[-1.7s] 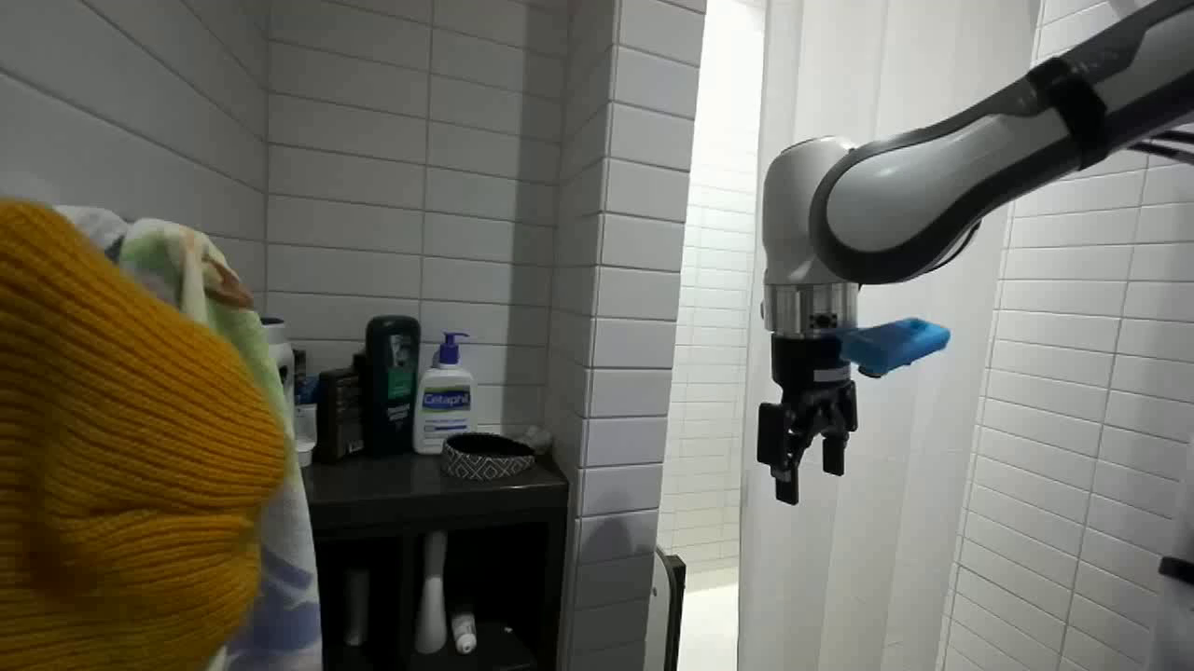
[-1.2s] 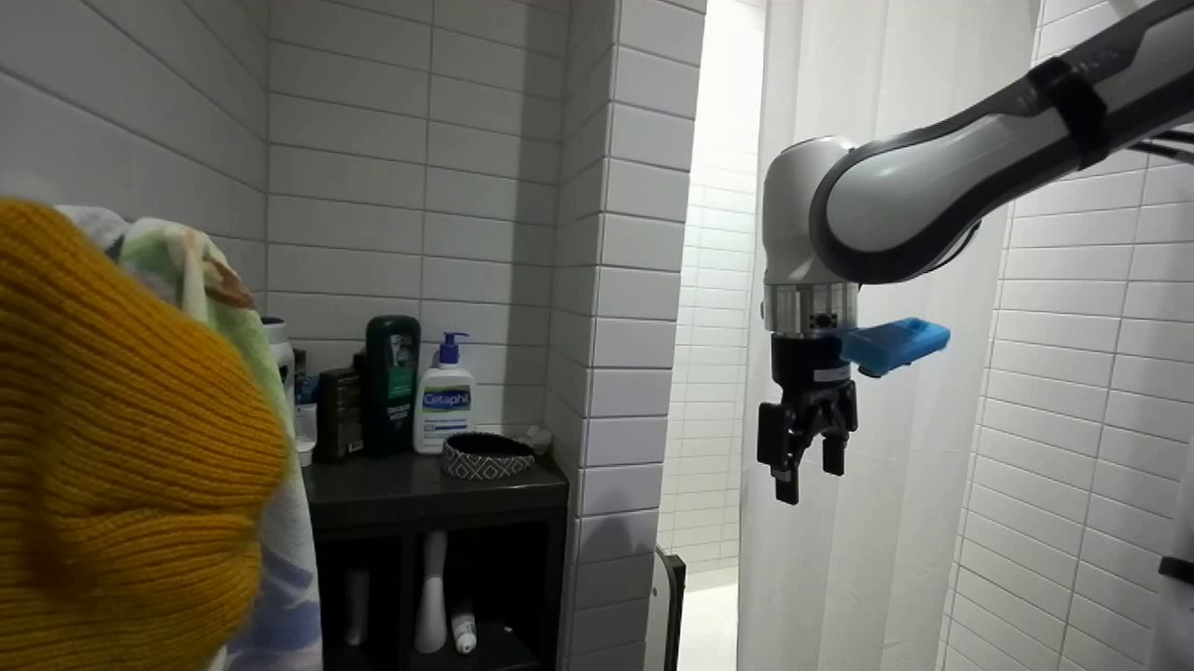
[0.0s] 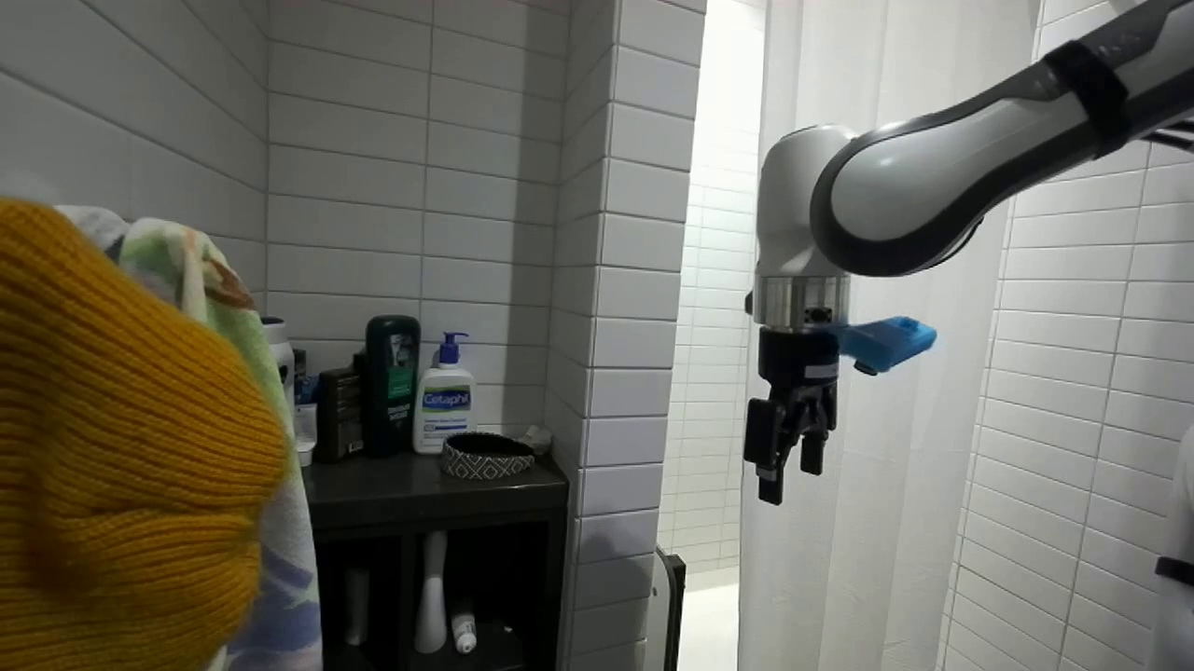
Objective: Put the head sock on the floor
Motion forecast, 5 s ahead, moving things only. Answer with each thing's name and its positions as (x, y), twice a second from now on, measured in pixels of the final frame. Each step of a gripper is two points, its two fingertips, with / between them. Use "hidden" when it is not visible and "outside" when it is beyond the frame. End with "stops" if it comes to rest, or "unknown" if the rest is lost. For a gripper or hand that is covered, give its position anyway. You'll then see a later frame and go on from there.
gripper: (809, 474)/(772, 502) (734, 465)/(698, 479) (652, 429)/(614, 437) (604, 408)/(564, 436) (603, 400)/(564, 426) (515, 309)/(462, 315) (382, 230)/(286, 152) (357, 205)/(250, 86) (346, 188)/(241, 91) (258, 83)/outside (99, 40)/outside

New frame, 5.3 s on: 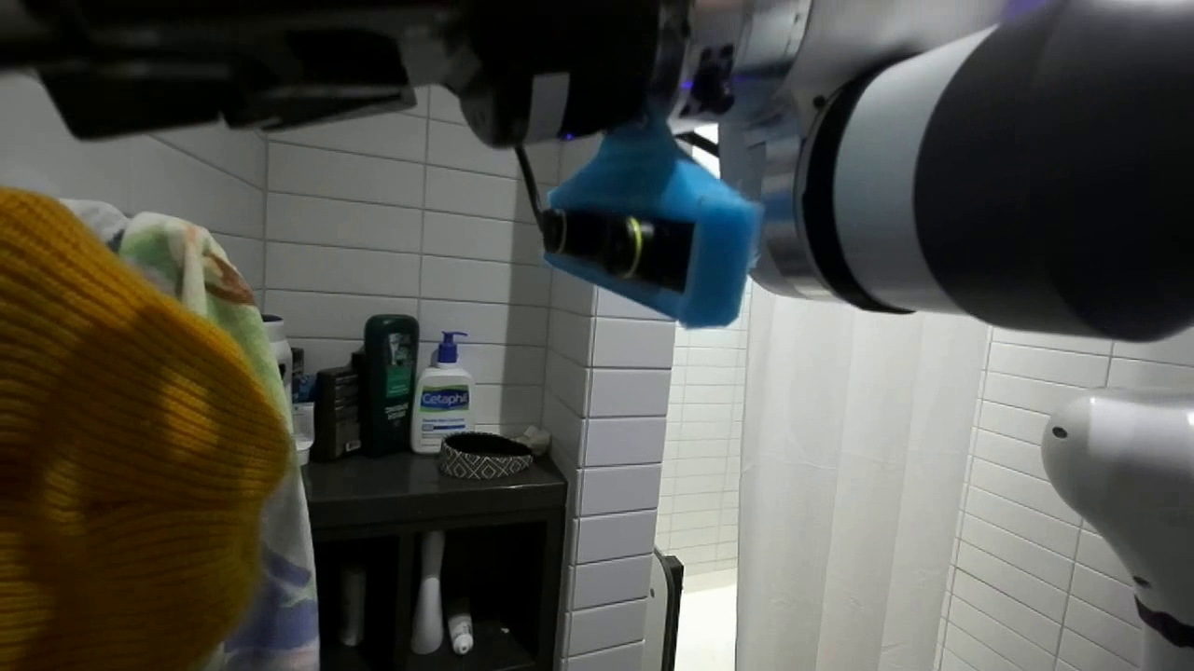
mustard yellow knit beanie: (114, 451) (114, 451) (114, 451) (114, 451) (114, 451) (114, 451) (114, 451) (112, 450) (105, 446) (99, 441) (106, 417)
gripper: (47, 97)/outside (234, 262)/(153, 306) (219, 243)/(127, 270) (175, 249)/(57, 276) (140, 260)/outside (172, 290)/(68, 336) (196, 308)/(109, 359) (112, 309)/outside (81, 344)/outside (21, 338)/outside (31, 312)/(24, 315)

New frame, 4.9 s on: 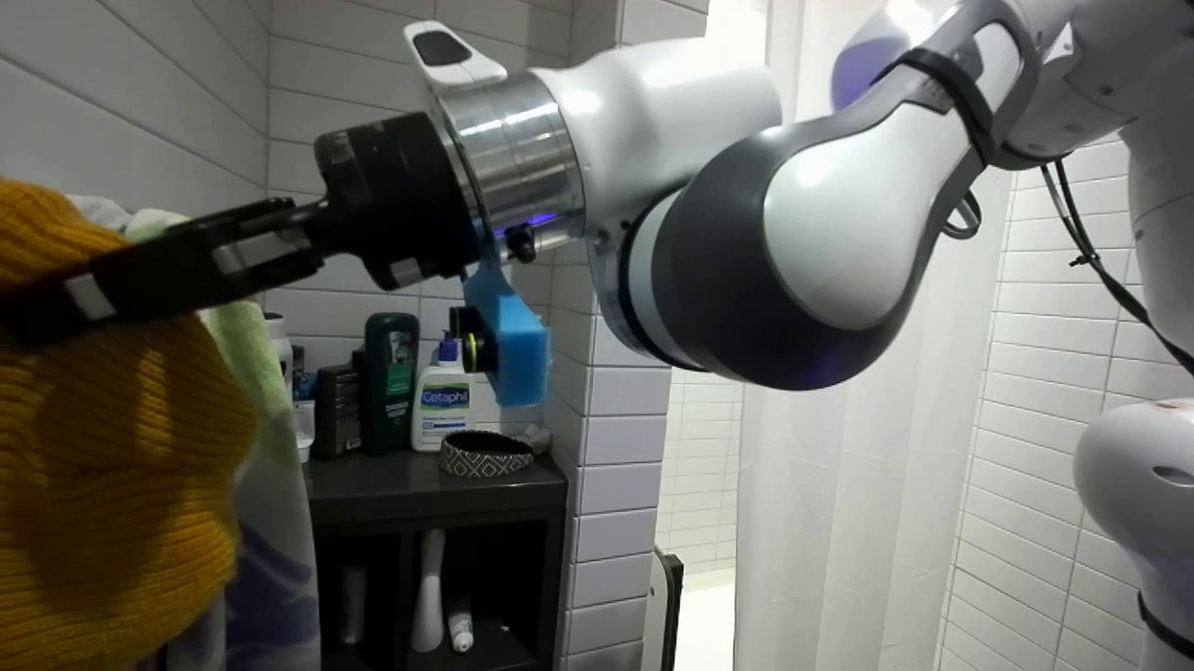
mustard yellow knit beanie: (101, 432) (120, 374) (154, 272) (295, 282) (380, 333) (409, 367) (420, 377) (432, 387) (435, 371) (438, 354) (430, 339)
gripper: (20, 318)/(13, 320) (55, 255)/(49, 257) (181, 36)/(177, 34) (357, 135)/(356, 135) (417, 201)/(416, 201) (429, 261)/(428, 263) (433, 298)/(431, 300) (438, 304)/(437, 307) (436, 289)/(435, 291) (438, 283)/(438, 285) (431, 268)/(431, 271)

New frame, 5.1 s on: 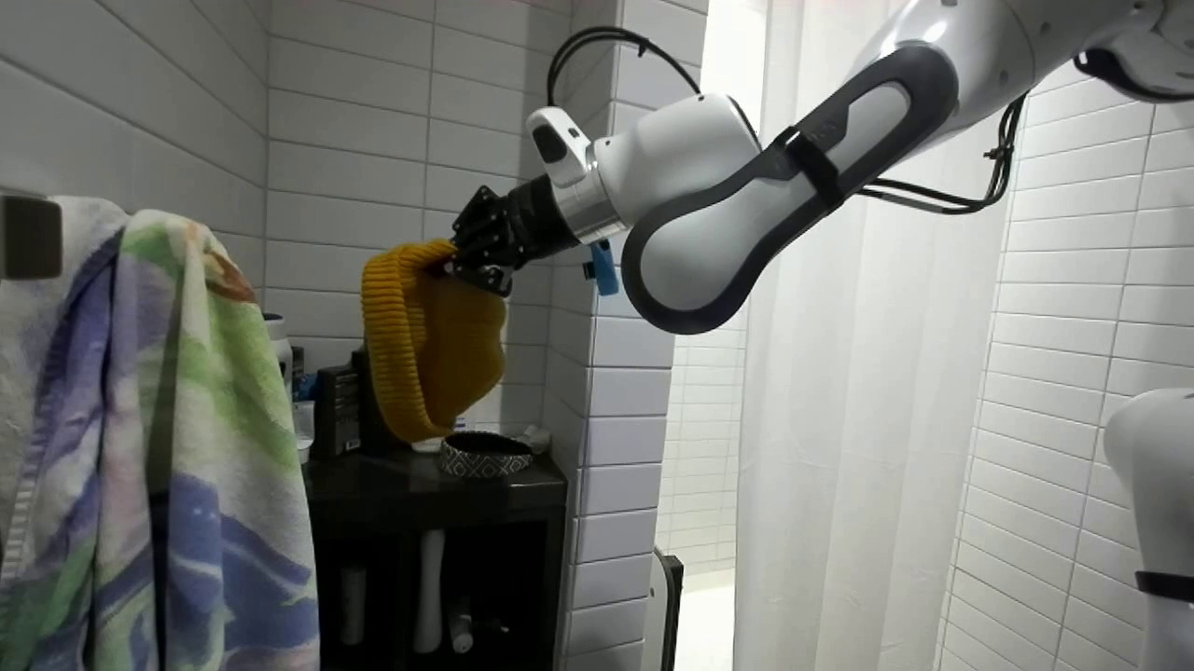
mustard yellow knit beanie: (429, 337) (438, 346) (433, 373) (425, 397) (418, 403) (419, 385) (418, 318) (409, 273) (411, 287) (415, 314) (413, 331)
gripper: (430, 267)/(430, 270) (433, 279)/(434, 282) (428, 298)/(430, 302) (416, 333)/(417, 337) (411, 333)/(413, 336) (416, 317)/(416, 320) (426, 260)/(425, 263) (416, 182)/(415, 185) (404, 206)/(404, 209) (417, 241)/(417, 244) (423, 266)/(423, 269)

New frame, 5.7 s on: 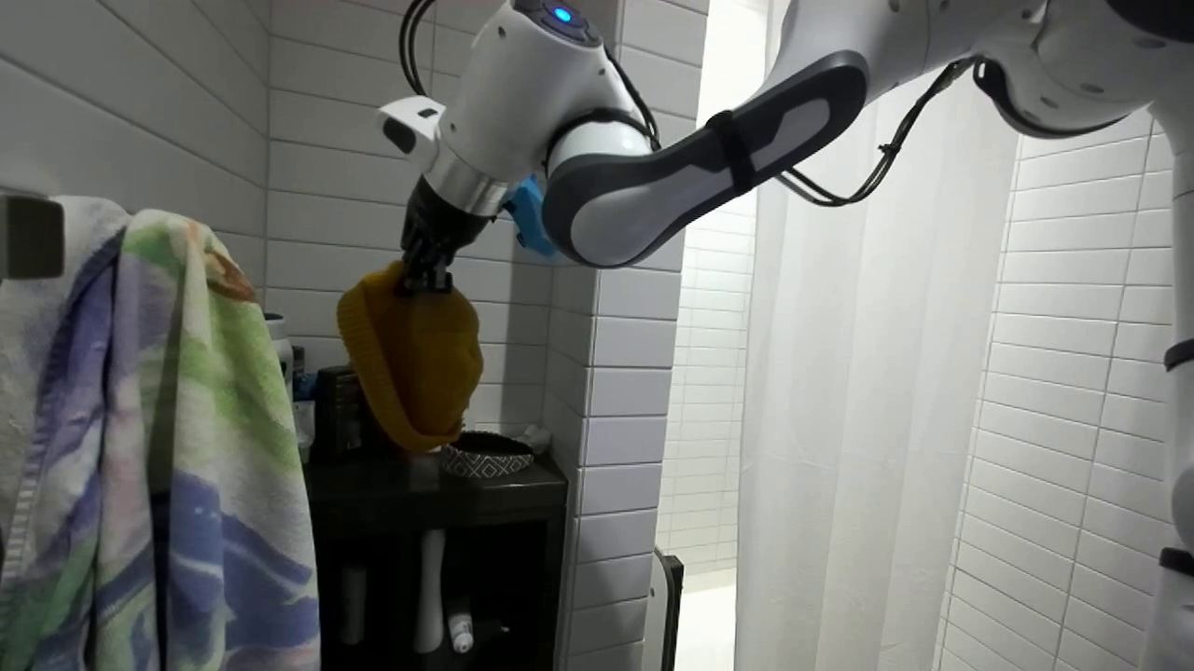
mustard yellow knit beanie: (410, 356) (375, 426) hidden hidden hidden hidden hidden hidden hidden hidden hidden
gripper: (402, 287)/(403, 290) (383, 269)/(386, 293) (347, 225)/(347, 280) (266, 141)/(236, 198) outside outside outside outside outside (186, 72)/(85, 98) (255, 149)/(181, 197)

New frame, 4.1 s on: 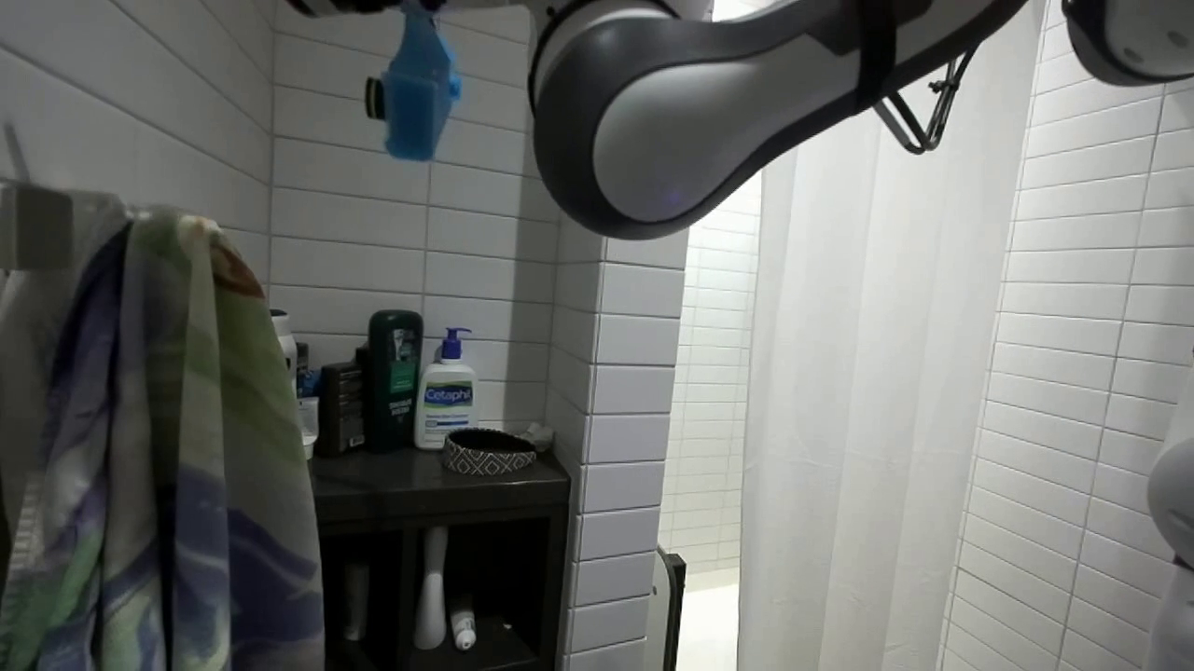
gripper: outside (216, 100)/(126, 132) (272, 163)/(206, 216) (384, 191)/(364, 249) (490, 200)/(494, 252) (583, 247)/(599, 298) (674, 310)/(688, 361) (754, 333)/(755, 383) (787, 338)/(759, 384) (802, 344)/(763, 388) (805, 348)/(763, 392)

